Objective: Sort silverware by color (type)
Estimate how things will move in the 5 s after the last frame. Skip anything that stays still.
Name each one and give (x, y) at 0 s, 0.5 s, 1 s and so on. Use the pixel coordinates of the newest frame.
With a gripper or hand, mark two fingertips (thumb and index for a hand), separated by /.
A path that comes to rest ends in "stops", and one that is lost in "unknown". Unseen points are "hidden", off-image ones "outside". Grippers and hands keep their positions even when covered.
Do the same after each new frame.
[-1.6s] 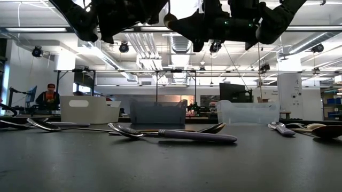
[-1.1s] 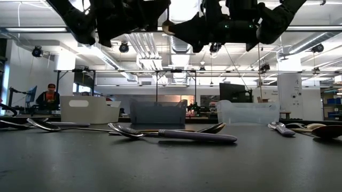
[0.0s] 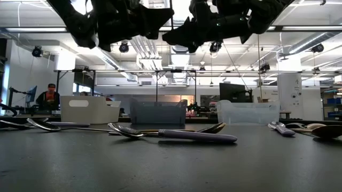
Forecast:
gold spoon: (172, 20) (182, 33) (191, 46) (197, 57) (198, 64) (198, 72) (198, 73) (198, 73) (192, 75) (171, 87) (161, 96)
left gripper: (174, 12)/(173, 10) (173, 17)/(171, 14) (172, 22)/(170, 18) (174, 32)/(172, 28) (179, 49)/(178, 45) (185, 66)/(185, 63) (186, 70)/(186, 67) (187, 70)/(186, 68) (179, 71)/(179, 69) (159, 82)/(160, 79) (150, 88)/(151, 86)
right gripper: (162, 36)/(163, 39) (181, 50)/(183, 52) (201, 64)/(204, 65) (212, 74)/(216, 75) (212, 80)/(215, 81) (211, 85)/(214, 86) (211, 86)/(214, 87) (210, 86)/(215, 86) (210, 70)/(216, 71) (209, 55)/(216, 57) (209, 52)/(216, 54)

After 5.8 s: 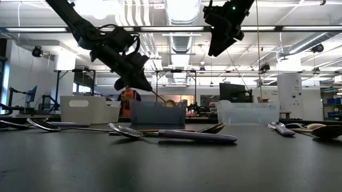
gold spoon: (162, 99) (158, 100) (153, 102) (155, 100) (163, 92) (169, 79) (169, 59) (170, 58) (170, 56) (174, 59) (182, 67)
left gripper: (152, 91)/(153, 89) (151, 91)/(153, 89) (150, 91)/(153, 89) (151, 88)/(154, 86) (158, 79)/(160, 76) (158, 68)/(160, 65) (156, 50)/(158, 47) (152, 51)/(153, 47) (148, 51)/(148, 47) (151, 55)/(151, 51) (162, 63)/(165, 58)
right gripper: (208, 55)/(215, 57) (209, 58)/(216, 59) (210, 60)/(217, 61) (210, 61)/(217, 62) (206, 60)/(214, 62) (190, 69)/(195, 70) (175, 62)/(180, 65) (178, 62)/(182, 66) (181, 62)/(184, 68) (186, 66)/(189, 72) (194, 74)/(197, 79)
hand on the left: outside outside outside outside (82, 86)/(84, 89) (79, 79)/(82, 83) (85, 73)/(90, 76) (90, 67)/(95, 70) (95, 61)/(99, 64) (101, 57)/(106, 59) (109, 55)/(115, 58)
hand on the right: outside outside outside outside (111, 76)/(113, 71) (116, 76)/(118, 70) (126, 73)/(128, 67) (136, 63)/(138, 54) (145, 53)/(147, 42) (154, 46)/(156, 34) (160, 44)/(162, 33)

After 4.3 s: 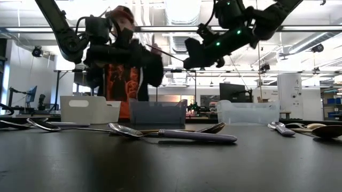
gold spoon: (170, 55) (178, 64) (185, 71) (187, 71) (189, 71) (191, 72) (188, 74) (177, 83) (159, 94) (159, 102) (159, 104)
left gripper: (146, 51)/(145, 47) (157, 59)/(160, 55) (168, 68)/(172, 62) (173, 75)/(174, 67) (178, 80)/(177, 72) (178, 78)/(179, 74) (175, 80)/(177, 77) (165, 89)/(166, 86) (144, 93)/(146, 90) (149, 104)/(151, 100) (149, 105)/(151, 102)
right gripper: (183, 62)/(185, 69) (191, 71)/(194, 76) (197, 77)/(201, 81) (198, 76)/(202, 80) (199, 75)/(203, 79) (201, 76)/(205, 80) (199, 74)/(205, 79) (200, 66)/(207, 74) stops
hand on the left: (98, 58)/(102, 60) (106, 56)/(111, 59) (111, 54)/(117, 57) (103, 51)/(107, 54) (96, 49)/(99, 52) (91, 52)/(95, 54) (91, 53)/(95, 55) (96, 54)/(100, 56) (97, 55)/(100, 59) (108, 59)/(113, 62) outside
hand on the right: (151, 47)/(153, 35) (157, 45)/(160, 33) (161, 42)/(164, 32) (158, 38)/(160, 27) (155, 35)/(156, 25) (152, 36)/(153, 26) (150, 34)/(150, 23) outside (145, 41)/(146, 35) (162, 38)/(164, 29) (172, 44)/(177, 33)

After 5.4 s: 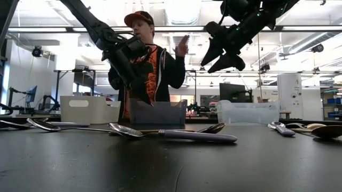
gold spoon: (158, 114) (157, 121) stops
left gripper: (150, 106)/(153, 106) (148, 105)/(151, 106) (144, 98)/(149, 97) (141, 91)/(147, 87) (145, 84)/(149, 80) (144, 79)/(148, 76) (136, 65)/(139, 60) (132, 59)/(135, 54) (132, 61)/(135, 55) (132, 59)/(136, 54) (131, 54)/(135, 50)
right gripper: (201, 66)/(208, 73) (201, 66)/(208, 73) (201, 66)/(208, 73) (201, 66)/(208, 73) (201, 68)/(208, 75) (200, 73)/(208, 79) (191, 65)/(198, 72) (186, 59)/(192, 67) (189, 60)/(196, 70) (214, 80)/(224, 89) (237, 89)/(251, 97)
hand on the left: outside (100, 52)/(104, 55) (96, 50)/(102, 54) (93, 47)/(99, 52) (99, 50)/(105, 53) (107, 53)/(113, 57) (115, 57)/(124, 60) (114, 59)/(122, 61) (107, 60)/(114, 63) (98, 58)/(106, 61) (94, 58)/(99, 61)
hand on the right: (174, 50)/(186, 35) (159, 42)/(169, 28) (162, 41)/(172, 30) (165, 41)/(175, 31) (155, 52)/(156, 58) (162, 54)/(161, 61) (158, 57)/(162, 63) (153, 53)/(152, 57) (134, 39)/(133, 31) (133, 37)/(135, 32) (119, 59)/(116, 65)

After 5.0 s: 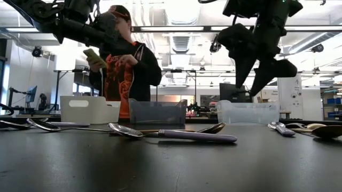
purple-handled spoon: (282, 129) (282, 129) (282, 129) (282, 129) (273, 129) (263, 128) (253, 127) (212, 119) (205, 125) stops
left gripper: (131, 54)/(135, 50) (133, 53)/(136, 49) (135, 51)/(138, 48) (135, 51)/(138, 47) (135, 51)/(138, 47) (136, 52)/(138, 48) (136, 53)/(139, 49) (139, 46)/(141, 40) (141, 45)/(143, 39) stops
right gripper: (237, 89)/(251, 97) (252, 100)/(265, 103) (267, 112)/(279, 110) (272, 126)/(287, 124) (264, 131)/(279, 130) (253, 131)/(263, 130) (243, 130)/(247, 129) (200, 90)/(204, 92) (193, 88)/(196, 91) (201, 99)/(203, 102) (201, 106)/(203, 109)
hand on the left: (94, 58)/(99, 61) (96, 57)/(101, 60) (99, 56)/(103, 59) (99, 52)/(103, 56) (98, 52)/(103, 56) (101, 53)/(106, 57) (105, 53)/(109, 58) (124, 52)/(129, 55) (134, 50)/(140, 53) (138, 50)/(145, 51) (137, 50)/(143, 52)
hand on the right: (119, 59)/(116, 65) (131, 54)/(129, 61) (142, 49)/(143, 57) (152, 38)/(156, 33) (154, 40)/(162, 27) (157, 39)/(166, 27) (160, 36)/(169, 27) outside outside (200, 43)/(205, 29) (199, 43)/(204, 30)

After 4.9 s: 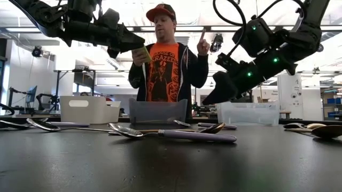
purple-handled spoon: (205, 125) (200, 125) (195, 125) (195, 125) (194, 125) (192, 110) (187, 71) (183, 40) (181, 40) (179, 40) (177, 41)
left gripper: (144, 46)/(145, 40) (144, 45)/(145, 39) (144, 45)/(145, 39) (144, 45)/(145, 39) (144, 45)/(145, 39) (146, 42)/(147, 35) (151, 33)/(151, 24) (155, 26)/(155, 16) (159, 28)/(160, 19) (162, 30)/(165, 22) (165, 32)/(169, 25)
right gripper: (203, 102)/(204, 105) (194, 122)/(197, 124) (187, 110)/(191, 113) (191, 123)/(195, 126) (191, 126)/(195, 129) (188, 110)/(191, 113) (181, 72)/(183, 75) (175, 40)/(176, 44) (173, 39)/(174, 42) (171, 38)/(173, 41) (170, 37)/(172, 41)
hand on the left: (137, 50)/(143, 52) (137, 50)/(143, 52) (137, 50)/(143, 52) (135, 51)/(140, 54) (133, 53)/(138, 56) (131, 54)/(137, 57) (131, 53)/(136, 57) (132, 53)/(136, 57) (134, 53)/(139, 57) (135, 54)/(141, 58) (137, 54)/(143, 58)
hand on the right: (199, 43)/(204, 29) (199, 43)/(204, 30) (199, 42)/(204, 30) (196, 41)/(199, 33) (183, 41)/(185, 36) (174, 41)/(176, 37) outside outside outside outside (165, 58)/(162, 66)

